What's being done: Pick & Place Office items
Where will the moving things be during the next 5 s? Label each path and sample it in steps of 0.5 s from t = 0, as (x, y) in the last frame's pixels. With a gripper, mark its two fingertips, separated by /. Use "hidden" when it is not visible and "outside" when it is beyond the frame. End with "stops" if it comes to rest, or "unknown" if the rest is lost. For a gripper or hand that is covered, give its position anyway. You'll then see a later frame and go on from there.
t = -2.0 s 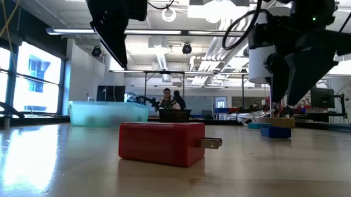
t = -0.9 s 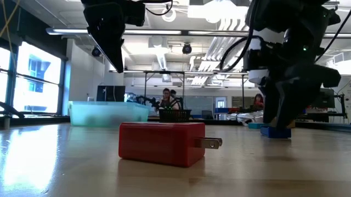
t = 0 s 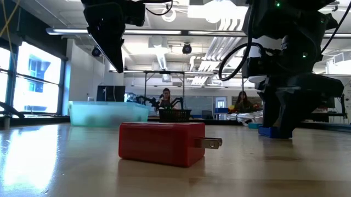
dark blue block: (274, 132) (263, 130) (223, 100) (184, 59) (177, 67) (176, 88) (176, 100) (177, 101) hidden hidden hidden
robot's left gripper: (122, 73)/(122, 71) (122, 73)/(122, 71) (93, 70)/(86, 65) (68, 70)/(55, 63) (67, 70)/(54, 63) (68, 70)/(55, 64) (70, 70)/(58, 64) (67, 69)/(53, 62) (66, 68)/(50, 61) (69, 69)/(54, 62) (87, 70)/(74, 64)
robot's right gripper: (281, 144)/(269, 137) (270, 139)/(260, 132) (229, 112)/(224, 106) (179, 59)/(181, 59) (163, 69)/(168, 68) (168, 99)/(175, 98) (168, 99)/(177, 102) (170, 102)/(179, 105) (168, 104)/(178, 107) (178, 93)/(185, 96) (231, 88)/(238, 95)

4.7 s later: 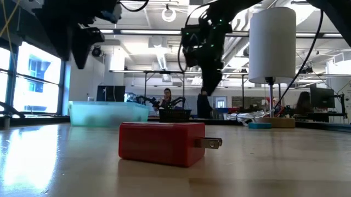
flat teal block: (260, 125) (260, 125) (260, 125) (260, 125) (260, 125) (261, 126) (263, 126) (261, 121) (239, 95) (203, 65) (183, 62)
robot's left gripper: (81, 69)/(66, 62) (87, 70)/(75, 64) (91, 70)/(80, 64) (100, 71)/(92, 65) (100, 71)/(92, 66) (100, 71)/(92, 65) (103, 71)/(96, 65) (102, 70)/(96, 63) (127, 65)/(127, 63) (130, 81)/(130, 82) (128, 81)/(127, 82)
robot's right gripper: (202, 91)/(207, 97) (247, 92)/(253, 95) (266, 97)/(270, 100) (269, 111)/(256, 105) (266, 122)/(252, 116) (267, 130)/(255, 125) (267, 131)/(261, 128) (266, 130)/(264, 128) (245, 105)/(244, 103) (194, 49)/(196, 50) (178, 61)/(182, 63)

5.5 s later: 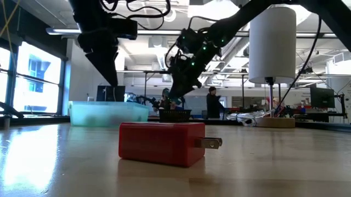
slim dark item: hidden hidden hidden hidden hidden hidden hidden hidden hidden (70, 65) (105, 91)
robot's left gripper: (117, 84)/(116, 86) (114, 85)/(114, 87) (97, 83)/(92, 84) (22, 77)/(11, 68) outside outside outside outside outside (89, 63)/(91, 61) (102, 94)/(107, 93)
robot's right gripper: (169, 97)/(173, 98) (172, 102)/(177, 103) (168, 89)/(173, 89) (155, 70)/(159, 72) (149, 63)/(153, 66) (142, 50)/(146, 56) (139, 42)/(143, 50) (141, 38)/(144, 47) (153, 37)/(153, 48) (185, 61)/(183, 65) (186, 85)/(184, 88)

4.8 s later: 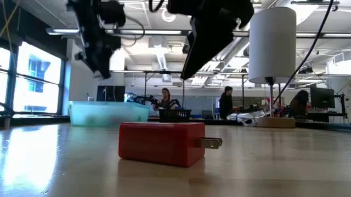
red wall charger: (163, 144) (163, 144) (163, 144) (163, 144) (163, 144) (163, 144) (163, 144) (163, 144) (163, 144) (167, 139) (175, 80)
slim dark item: (103, 74) (109, 115) (109, 118) hidden hidden hidden hidden hidden hidden hidden hidden
robot's left gripper: (102, 78)/(106, 77) (99, 114)/(104, 114) (100, 112)/(108, 112) (100, 99)/(106, 99) (100, 77)/(98, 72) (95, 76)/(79, 63) (118, 118)/(86, 113) (144, 133)/(107, 138) (179, 154)/(157, 171) (176, 151)/(174, 159) (183, 97)/(187, 95)
robot's right gripper: (185, 76)/(184, 79) (185, 88)/(183, 92) (182, 89)/(181, 92) (186, 83)/(185, 87) (213, 76)/(212, 82) (228, 70)/(225, 77) (251, 61)/(244, 72) (288, 49)/(269, 64) (340, 33)/(303, 56) outside/(334, 52) (280, 31)/(266, 33)

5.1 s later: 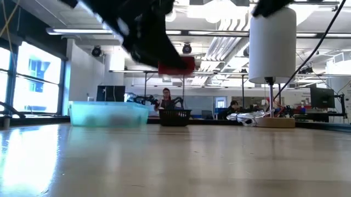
red wall charger: (177, 66) (151, 72) (124, 78) (114, 84) (115, 99) (116, 114) (116, 118) stops
robot's left gripper: (180, 77)/(185, 73) (131, 63)/(138, 63) (113, 83)/(119, 82) (111, 84)/(117, 82) (115, 101)/(121, 100) (113, 110)/(123, 108) (117, 86)/(126, 82) (120, 81)/(129, 75) (106, 77)/(108, 75) (92, 47)/(92, 47) (85, 32)/(85, 32)
robot's right gripper: (264, 20)/(255, 20) (233, 8)/(235, 7) (235, 40)/(239, 38) (231, 55)/(235, 52) (226, 62)/(231, 59) (228, 64)/(232, 62) (228, 65)/(232, 62) (228, 65)/(230, 61) (240, 36)/(240, 36) outside (272, 20)/(272, 20)

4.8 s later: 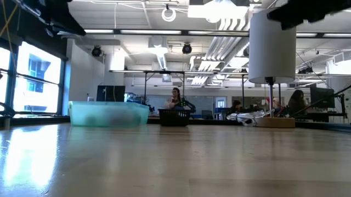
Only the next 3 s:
robot's left gripper: (87, 35)/(87, 35) (86, 26)/(86, 26) (91, 39)/(91, 39) (96, 48)/(96, 48) (92, 64)/(92, 64) (91, 65)/(91, 65) (92, 58)/(92, 58)
robot's right gripper: (266, 13)/(266, 13) (285, 20)/(285, 20) (292, 48)/(291, 48) (290, 48)/(290, 48) (282, 56)/(282, 56) stops

